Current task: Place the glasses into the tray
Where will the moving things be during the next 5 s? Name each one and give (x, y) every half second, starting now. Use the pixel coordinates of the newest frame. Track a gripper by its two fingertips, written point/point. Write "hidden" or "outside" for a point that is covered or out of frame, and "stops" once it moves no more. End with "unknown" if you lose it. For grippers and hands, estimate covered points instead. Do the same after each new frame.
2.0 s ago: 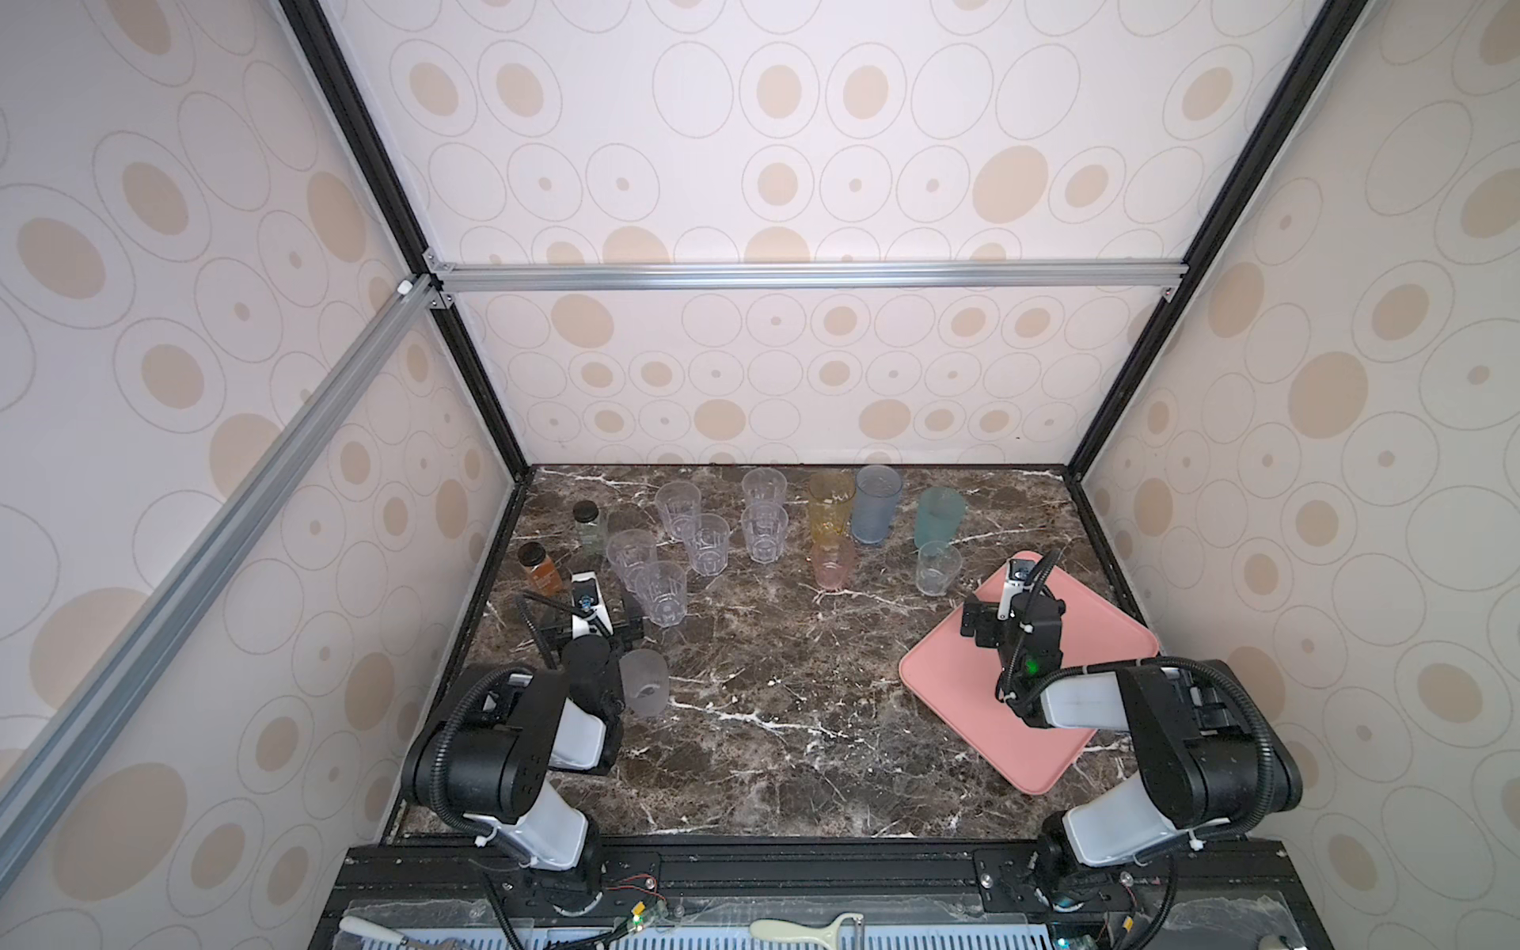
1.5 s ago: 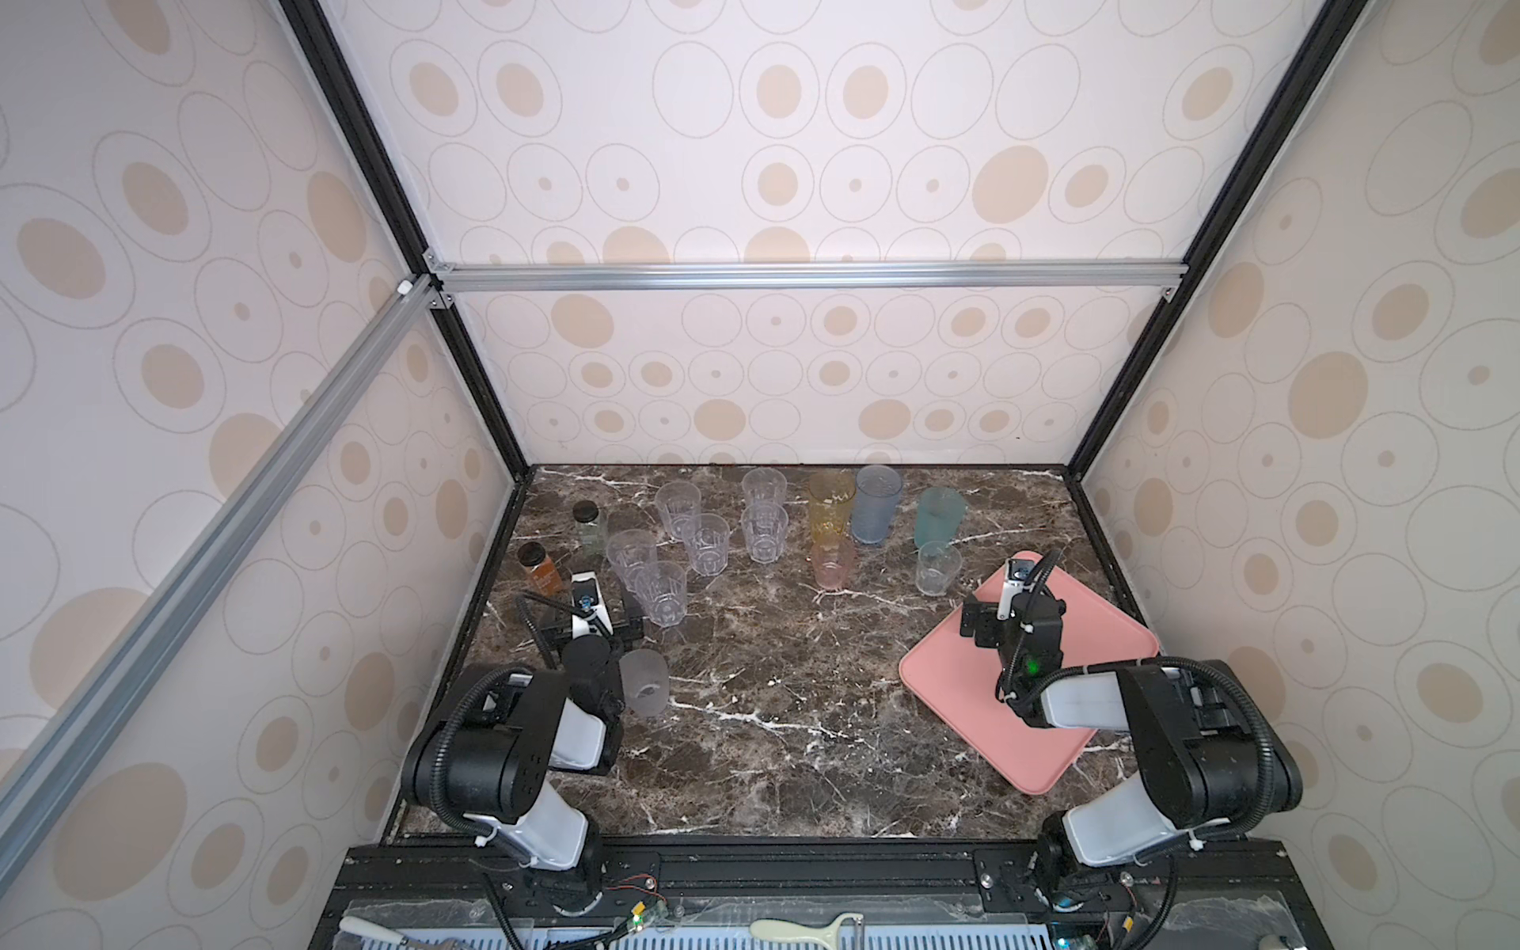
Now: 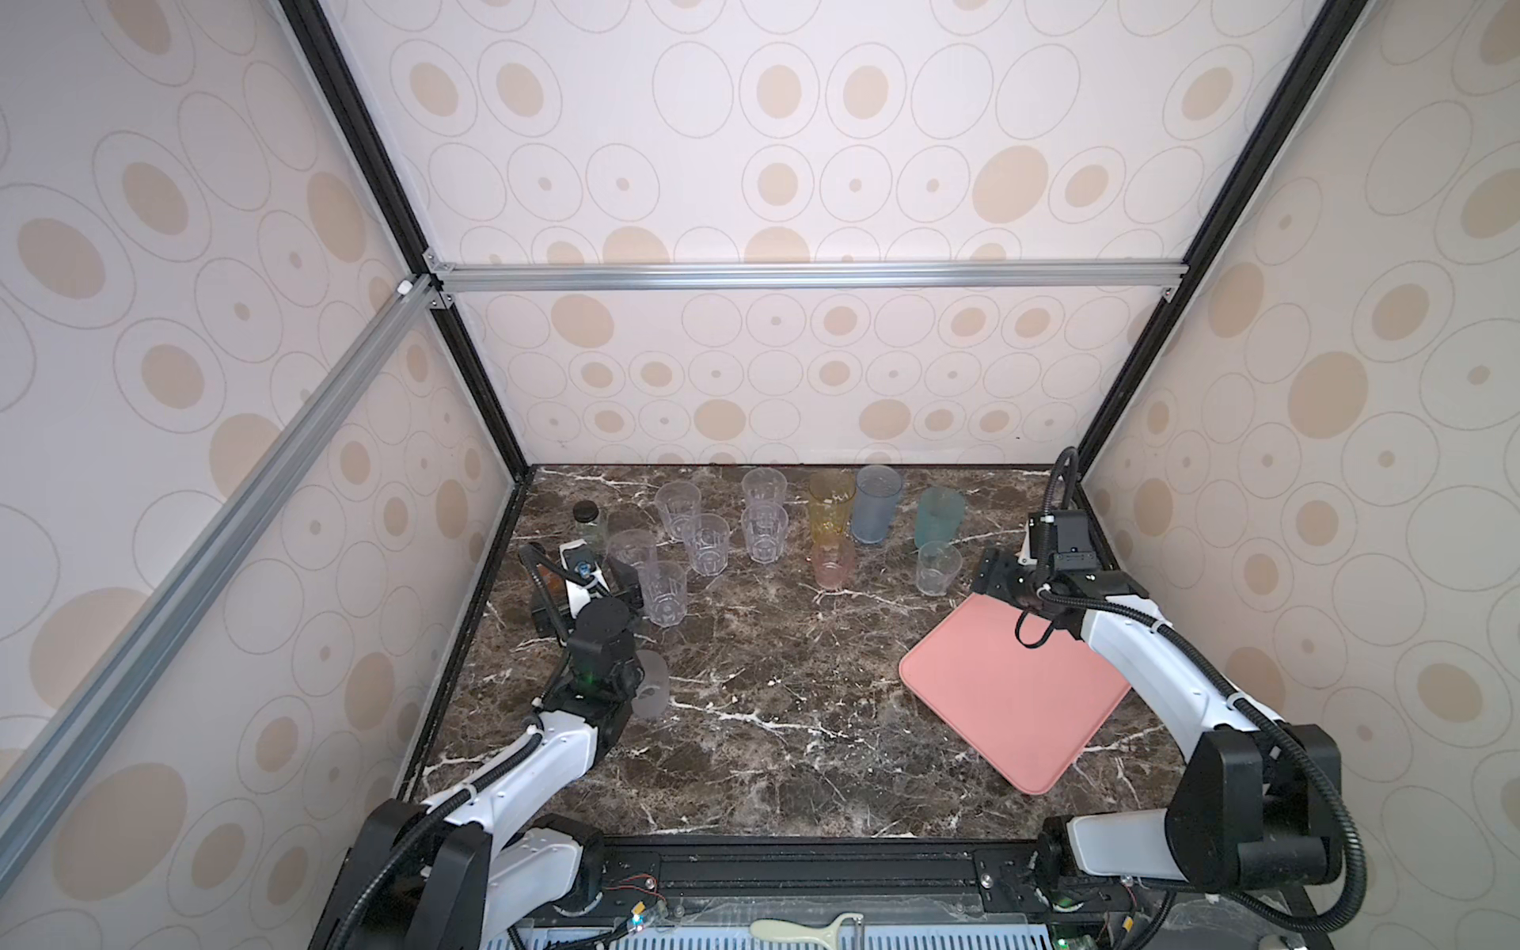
pink tray: (1031, 667) (1031, 667) (1031, 667) (1033, 678) (1035, 690) (1038, 701) (981, 715) (922, 721) (880, 712) (870, 705) (860, 698)
robot's left gripper: (543, 580)/(608, 558) (561, 538)/(619, 519) (730, 560)/(769, 565) (759, 576)/(796, 584) (754, 576)/(792, 584) (734, 565)/(775, 573) (722, 563)/(764, 569) (704, 560)/(747, 565) (684, 558)/(728, 561) (653, 554)/(698, 553) (641, 547)/(673, 548)
robot's right gripper: (976, 571)/(1023, 590) (951, 647)/(991, 655) (919, 705)/(941, 701) (916, 705)/(933, 701) (920, 705)/(928, 703) (910, 699)/(913, 698) (857, 683)/(858, 683) (794, 657)/(795, 657) (749, 643)/(750, 643) (719, 634)/(739, 639) (865, 607)/(889, 614)

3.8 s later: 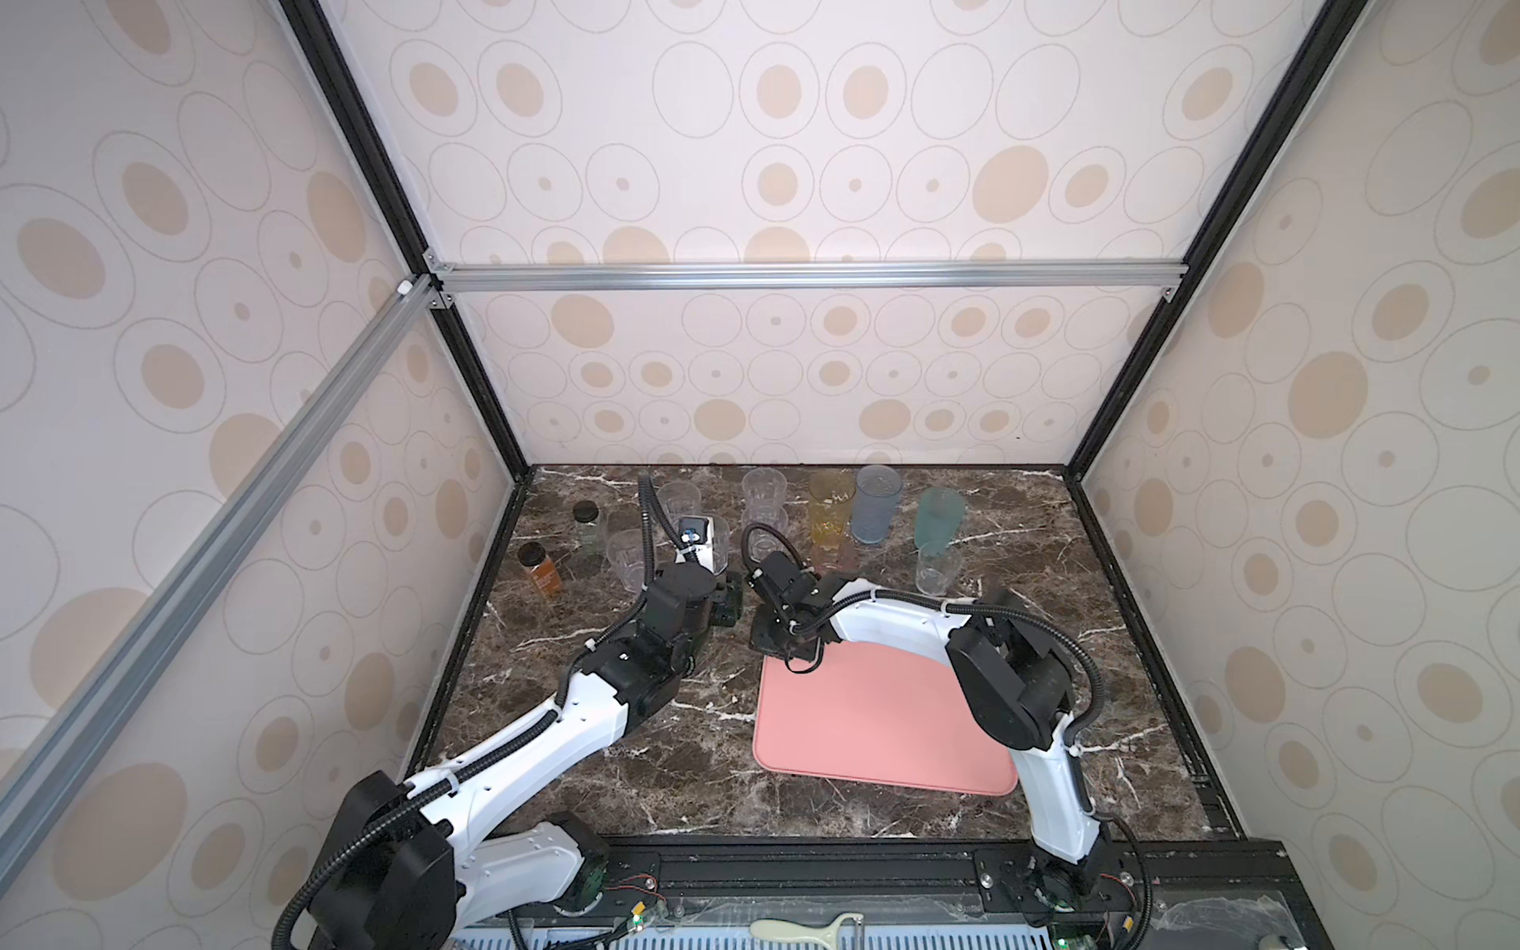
pink tray: (884, 715) (874, 708) (864, 701) (860, 698) (860, 698) (857, 697) stops
clear faceted glass: hidden hidden (665, 594) (665, 594) (665, 594) (665, 594) (665, 594) (665, 594) (705, 594) (756, 594) (755, 608)
robot's left gripper: (691, 559)/(735, 562) (676, 561)/(720, 562) (630, 536)/(668, 534) (631, 550)/(667, 550) (627, 561)/(665, 559) (616, 569)/(650, 565) (623, 587)/(648, 581) (635, 580)/(644, 578) (642, 581)/(644, 580) (738, 572)/(740, 572) (728, 594)/(730, 594)
robot's right gripper: (761, 645)/(762, 645) (733, 641)/(740, 643) (790, 587)/(810, 591) (925, 656)/(959, 667) (947, 671)/(982, 683) (935, 669)/(966, 677) (938, 637)/(973, 645) (915, 632)/(948, 637) (906, 614)/(938, 618) (888, 595)/(918, 600) (877, 600)/(907, 604)

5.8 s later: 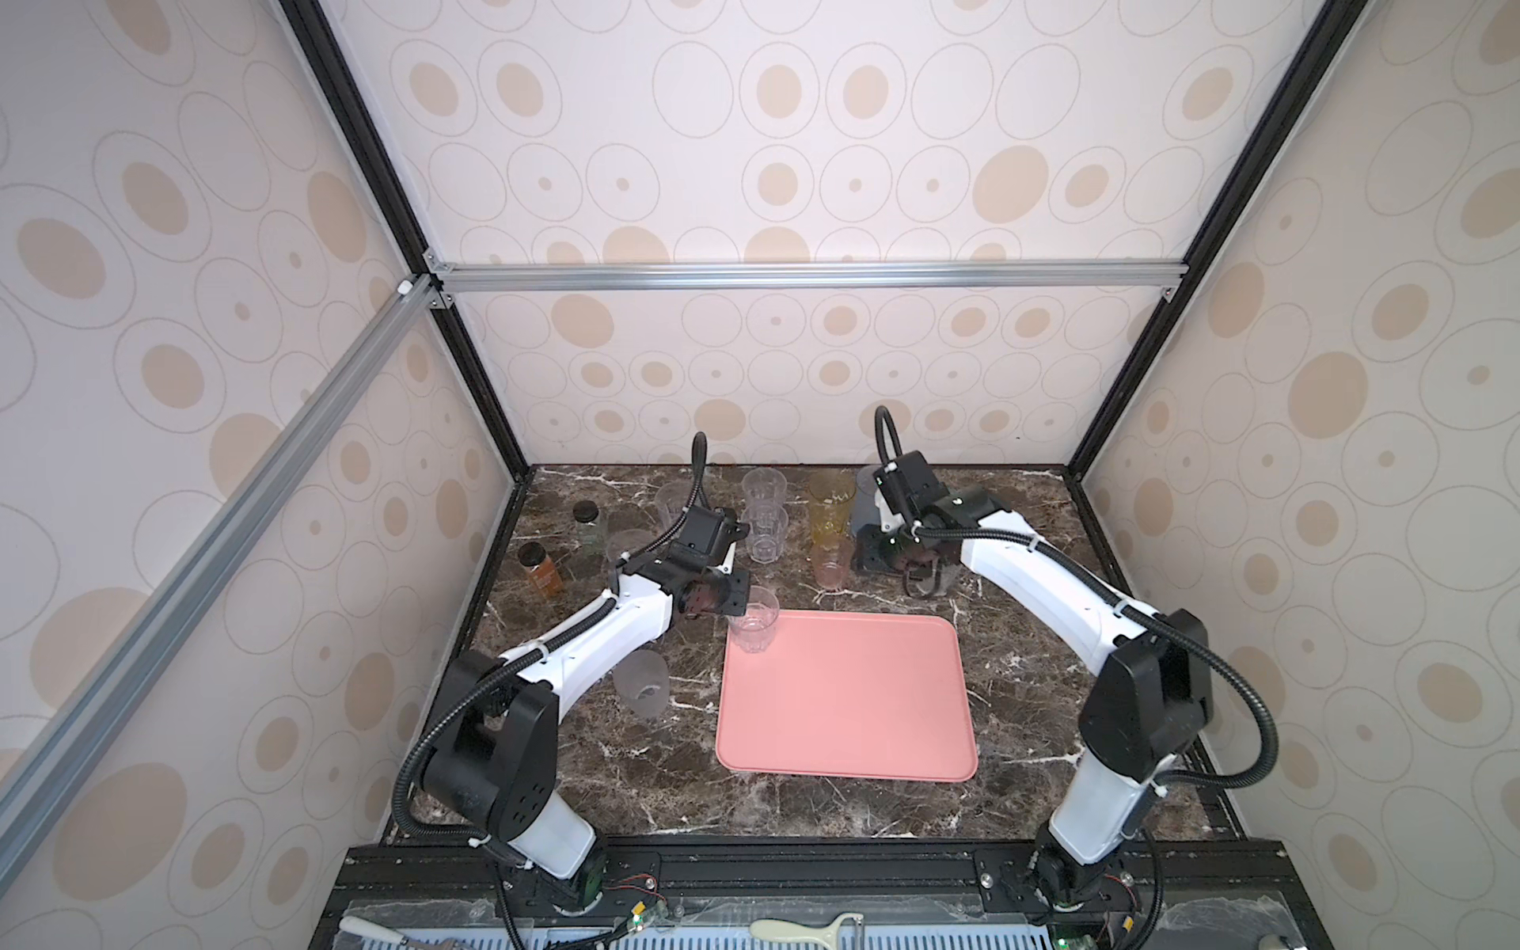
clear faceted glass: (765, 532) (765, 532) (765, 532) (765, 532) (763, 528) (779, 539) (819, 575) (824, 625) stops
robot's left gripper: (720, 588)/(747, 591) (672, 562)/(719, 569) (667, 560)/(716, 564) (668, 557)/(717, 561) (666, 556)/(715, 560) (635, 540)/(687, 537) (682, 540)/(731, 548) (710, 577)/(755, 590) stops
robot's right gripper: (851, 563)/(880, 567) (791, 529)/(818, 539) (774, 511)/(797, 524) (774, 521)/(787, 529) (782, 528)/(784, 529) (794, 505)/(796, 506) (846, 571)/(847, 571) (846, 614)/(848, 614) (837, 615)/(839, 614) (833, 612)/(835, 611) (825, 610)/(840, 606)

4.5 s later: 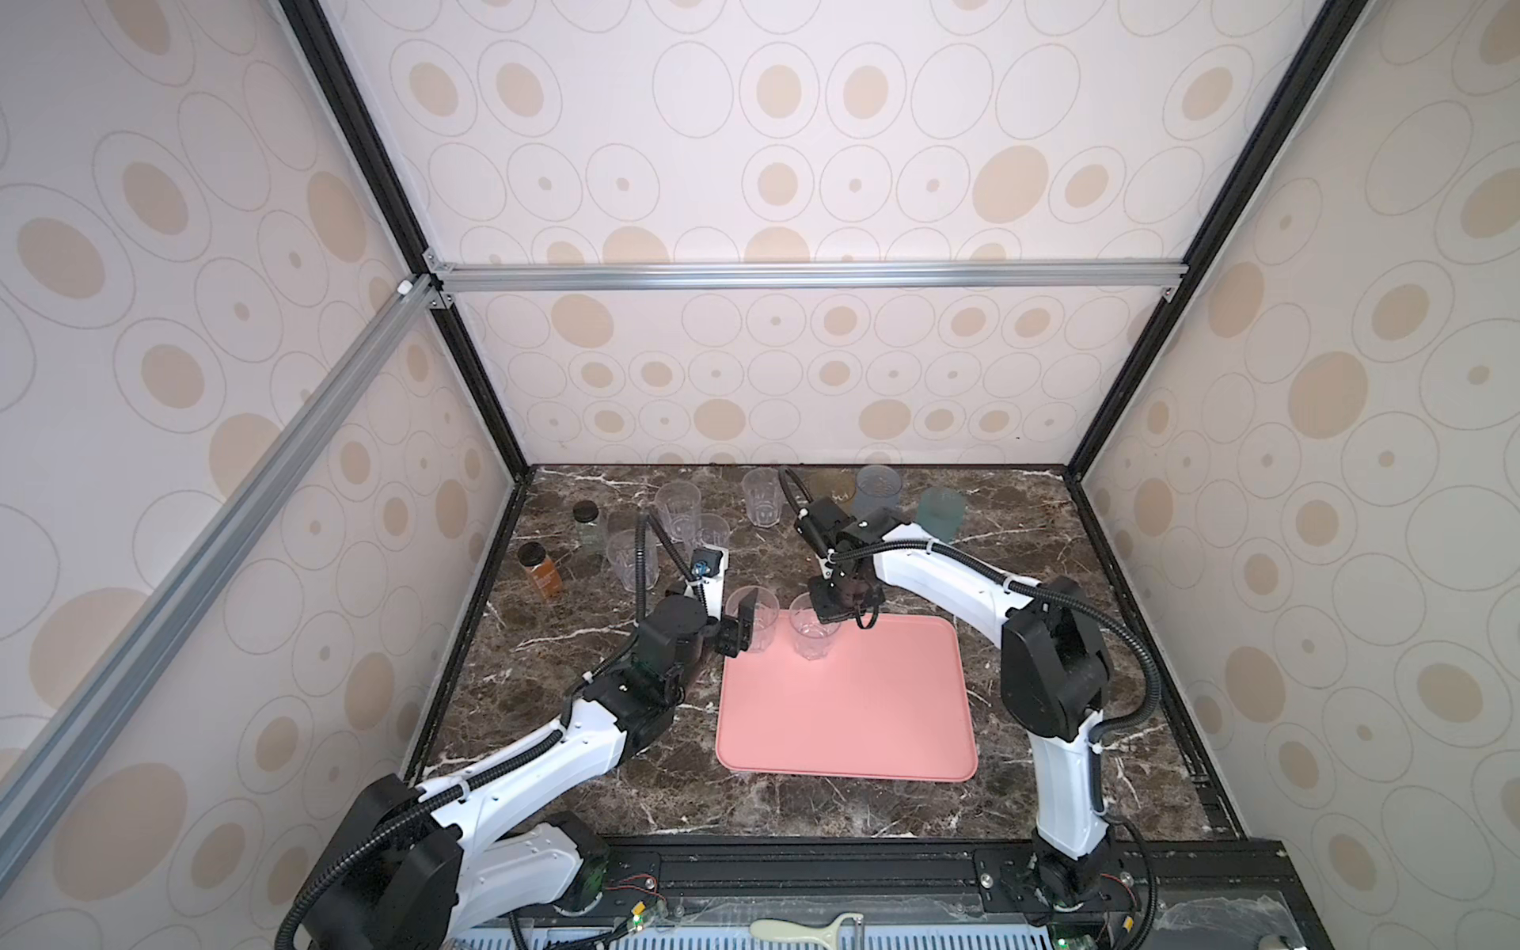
clear faceted glass: (634, 560) hidden hidden hidden (634, 560) (634, 559) (634, 554) (640, 517) (745, 536) (761, 544) (772, 541)
robot's left gripper: (710, 580)/(756, 592) (701, 578)/(751, 590) (663, 547)/(722, 556) (610, 570)/(649, 563) (593, 555)/(619, 546) (603, 553)/(617, 548) (610, 554)/(612, 554) (618, 516)/(620, 516) (720, 534)/(722, 534) (739, 539)/(741, 539) (745, 532)/(760, 529)
robot's right gripper: (833, 612)/(835, 611) (825, 610)/(840, 606) (843, 549)/(863, 550) (846, 560)/(864, 565) (841, 563)/(859, 568) (833, 569)/(850, 573) (827, 574)/(843, 578) (779, 555)/(796, 555) (759, 528)/(785, 522) (773, 518)/(784, 515) (796, 519)/(799, 518)

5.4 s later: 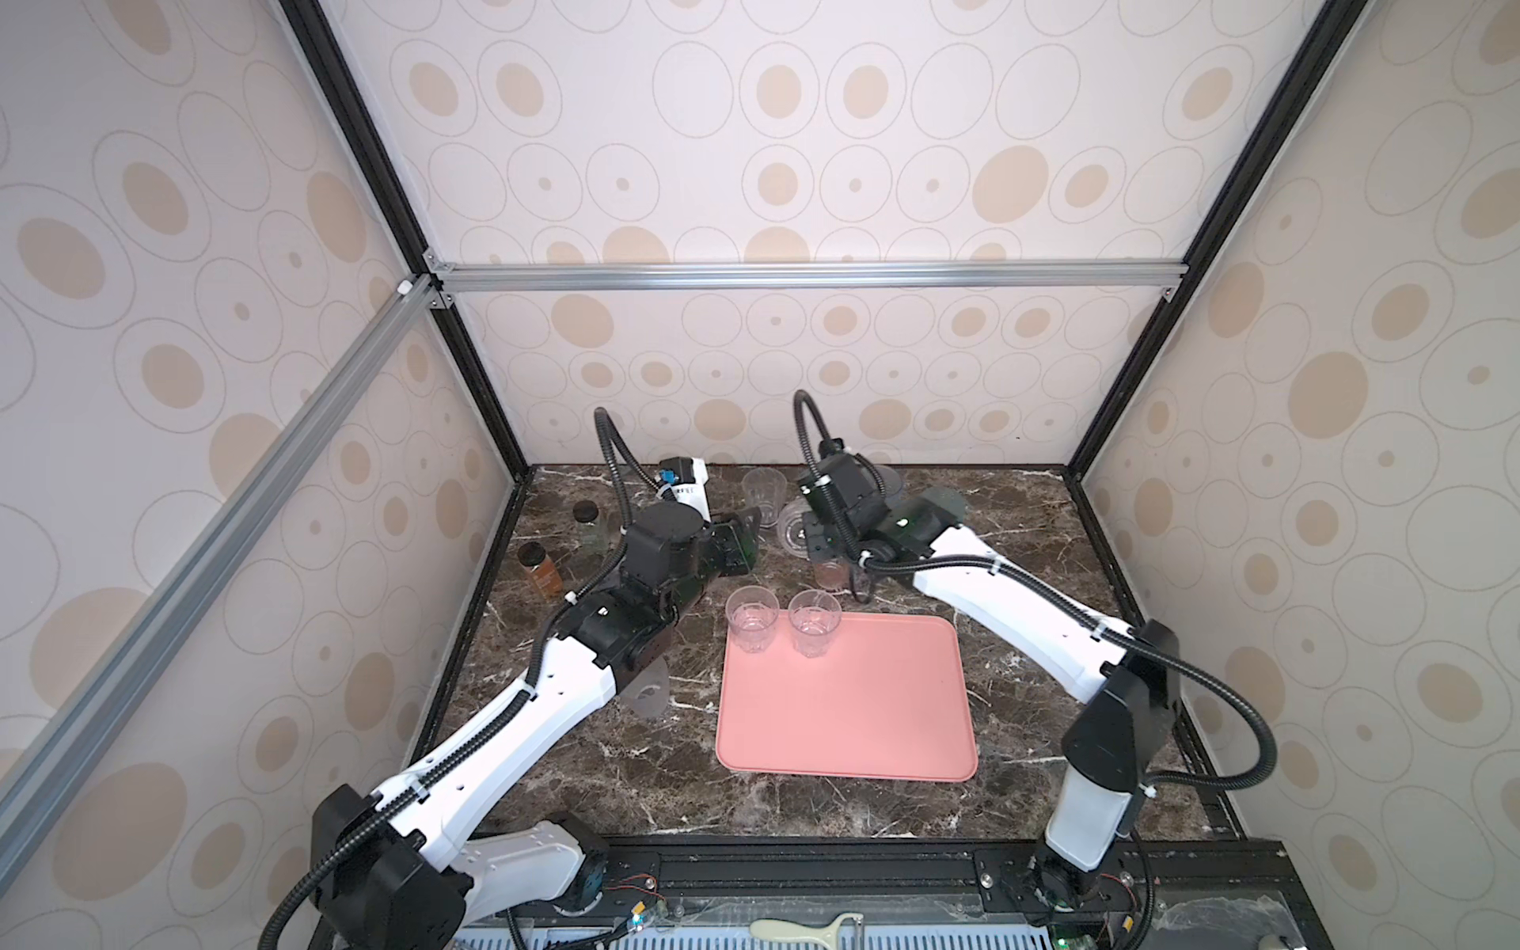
clear faceted glass: (803, 527) (899, 555) (874, 622) stops
clear faceted glass: hidden (708, 544) (708, 544) (708, 544) (708, 544) (708, 544) (708, 544) (708, 544) (709, 542) (716, 531) (740, 513)
robot's left gripper: (730, 518)/(759, 513) (704, 547)/(741, 550) (707, 552)/(744, 556) (710, 553)/(747, 557) (707, 550)/(746, 555) (653, 520)/(677, 515) (671, 521)/(690, 516) (680, 524)/(700, 521) (685, 534)/(696, 533) (689, 535)/(691, 535) (725, 506)/(727, 506)
robot's right gripper: (832, 516)/(834, 516) (941, 567)/(943, 567) (900, 612)/(902, 612) (896, 614)/(897, 614) (878, 596)/(897, 597) (871, 542)/(888, 550) (872, 559)/(889, 567) (866, 560)/(883, 568) (861, 565)/(879, 572) (856, 562)/(873, 569) (813, 524)/(834, 526)

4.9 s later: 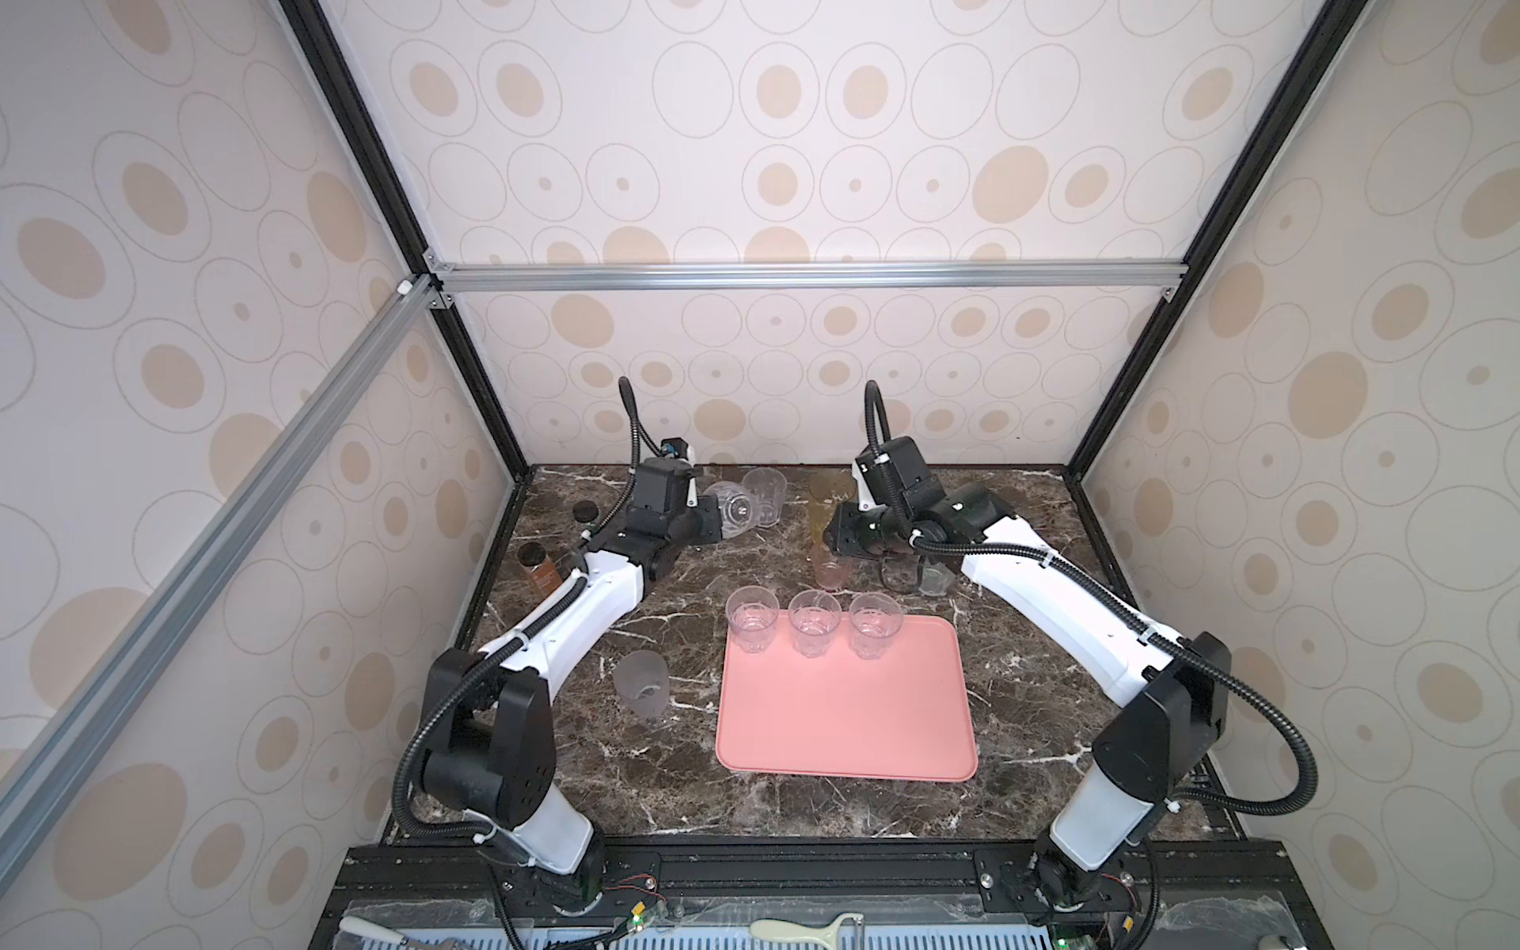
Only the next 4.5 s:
clear faceted glass: (732, 508) (772, 534) (791, 546) (844, 563) (902, 582) (945, 600) (933, 619) stops
robot's left gripper: (709, 508)/(711, 508) (756, 529)/(758, 529) (775, 536)/(777, 536) (782, 532)/(798, 529) (754, 521)/(786, 521) (706, 540)/(749, 545) (699, 543)/(741, 547) (697, 543)/(739, 547) (666, 546)/(707, 546) (627, 545)/(662, 538)
robot's right gripper: (824, 533)/(843, 537) (784, 516)/(809, 512) (808, 523)/(821, 518) (834, 519)/(836, 518) (909, 531)/(911, 530) (973, 615)/(975, 616) (957, 619)/(959, 620) (953, 624)/(965, 626) (944, 583)/(966, 588) (906, 570)/(927, 577)

